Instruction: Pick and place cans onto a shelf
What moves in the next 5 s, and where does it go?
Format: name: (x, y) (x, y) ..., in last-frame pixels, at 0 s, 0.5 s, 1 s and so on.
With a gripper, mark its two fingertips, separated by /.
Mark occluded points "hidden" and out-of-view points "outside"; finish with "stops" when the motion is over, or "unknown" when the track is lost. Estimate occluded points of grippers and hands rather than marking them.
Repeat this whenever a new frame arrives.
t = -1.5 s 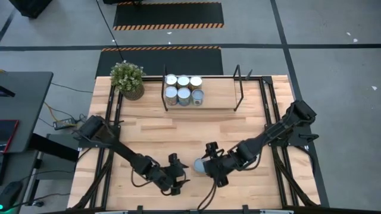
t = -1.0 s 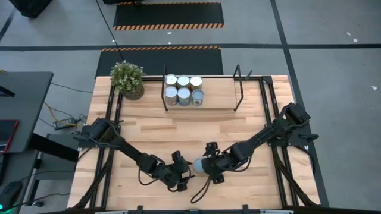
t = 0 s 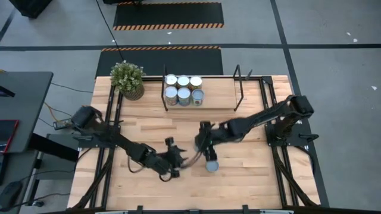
green-labelled can: (201, 143) (206, 119) (211, 95) (213, 90) (212, 92) (211, 95) (209, 99) stops
robot's left gripper: (187, 152)/(188, 158) (179, 136)/(180, 142) (178, 132)/(180, 139) (177, 135)/(179, 141) (177, 133)/(179, 139) (177, 133)/(179, 139) (177, 133)/(179, 140) (178, 139)/(179, 146) stops
robot's right gripper: (198, 151)/(196, 139) (207, 130)/(207, 118) (210, 99)/(212, 89) (206, 93)/(208, 83) (206, 99)/(208, 90) (205, 103)/(206, 92) (206, 103)/(208, 91) (208, 124)/(207, 111) (213, 167)/(208, 153) (217, 173)/(208, 159) (216, 166)/(209, 155)

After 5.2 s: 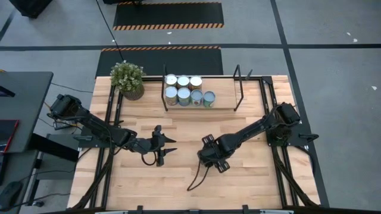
robot's left gripper: (176, 142)/(177, 148) (176, 142)/(177, 149) (176, 143)/(177, 149) (176, 141)/(177, 147) (176, 142)/(177, 149) (176, 142)/(177, 149) (176, 142)/(177, 149) (176, 142)/(177, 149) (176, 142)/(177, 149) (176, 142)/(177, 149) (168, 139)/(169, 146)
robot's right gripper: (213, 161)/(208, 151) (213, 142)/(211, 135) (211, 162)/(205, 149) (208, 167)/(201, 153) (207, 161)/(202, 150) (214, 135)/(212, 123) (220, 112)/(221, 101) (219, 107)/(221, 96) (218, 106)/(220, 94) (222, 105)/(223, 93) (217, 109)/(220, 95)

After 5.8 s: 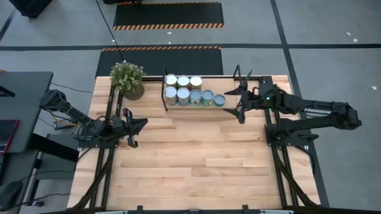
robot's left gripper: (148, 119)/(148, 121) (143, 115)/(143, 115) (137, 111)/(137, 111) (132, 113)/(132, 113) (132, 113)/(132, 113) (131, 110)/(131, 110) (133, 122)/(133, 122) (140, 127)/(140, 127) (148, 129)/(148, 129) stops
robot's right gripper: (222, 109)/(223, 94) (232, 109)/(233, 94) (238, 106)/(239, 93) (243, 103)/(244, 93) (248, 98)/(250, 92) (246, 100)/(246, 97) (246, 106)/(246, 105) stops

